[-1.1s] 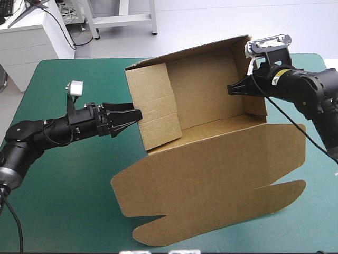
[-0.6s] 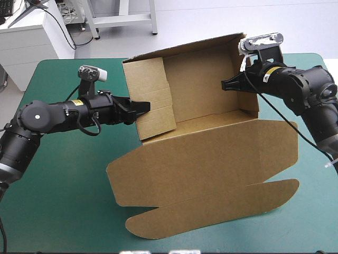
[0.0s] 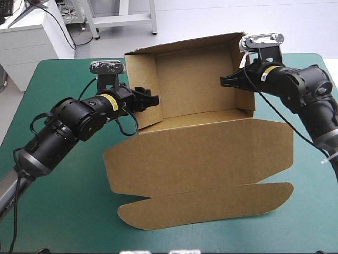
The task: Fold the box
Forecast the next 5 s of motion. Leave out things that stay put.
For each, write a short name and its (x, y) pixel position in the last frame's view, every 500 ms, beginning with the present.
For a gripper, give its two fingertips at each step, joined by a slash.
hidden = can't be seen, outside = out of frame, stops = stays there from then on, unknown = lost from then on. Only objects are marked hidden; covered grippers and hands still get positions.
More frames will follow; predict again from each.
brown cardboard box: (196, 138) (196, 140) (194, 167) (191, 182) (189, 182) (187, 183) (187, 183) (187, 183) (187, 183) (193, 180) (231, 159)
left gripper: (150, 92)/(135, 99) (141, 92)/(131, 95) (144, 109)/(137, 109) (148, 123)/(141, 123) (158, 125)/(136, 124) (158, 127)/(125, 125) (124, 129)/(92, 127) (90, 131)/(59, 128) (89, 150)/(75, 145) (91, 159)/(86, 157) (91, 159)/(86, 156)
right gripper: (239, 73)/(247, 72) (238, 75)/(247, 75) (231, 97)/(238, 96) (225, 114)/(233, 113) (217, 123)/(238, 119) (212, 128)/(243, 122) (214, 120)/(246, 114) (216, 112)/(248, 106) (214, 120)/(238, 115) (228, 116)/(235, 115) (264, 94)/(270, 93)

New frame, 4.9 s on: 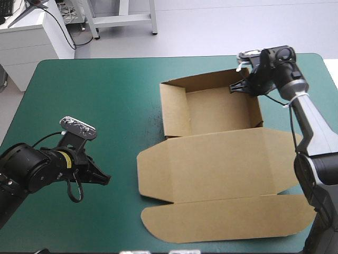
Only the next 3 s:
brown cardboard box: (221, 162) (268, 144) (276, 146) (284, 147) stops
left gripper: (91, 159)/(86, 157) (90, 158)/(85, 156) (90, 157)/(85, 155) (90, 157)/(85, 155) (93, 161)/(88, 159) (95, 165)/(88, 163) (90, 184)/(52, 175)
right gripper: (249, 94)/(256, 93) (319, 93)/(325, 94) (326, 95)/(332, 97) (331, 96)/(337, 100) (307, 98)/(326, 99) (284, 104)/(315, 102) (280, 156)/(313, 152)

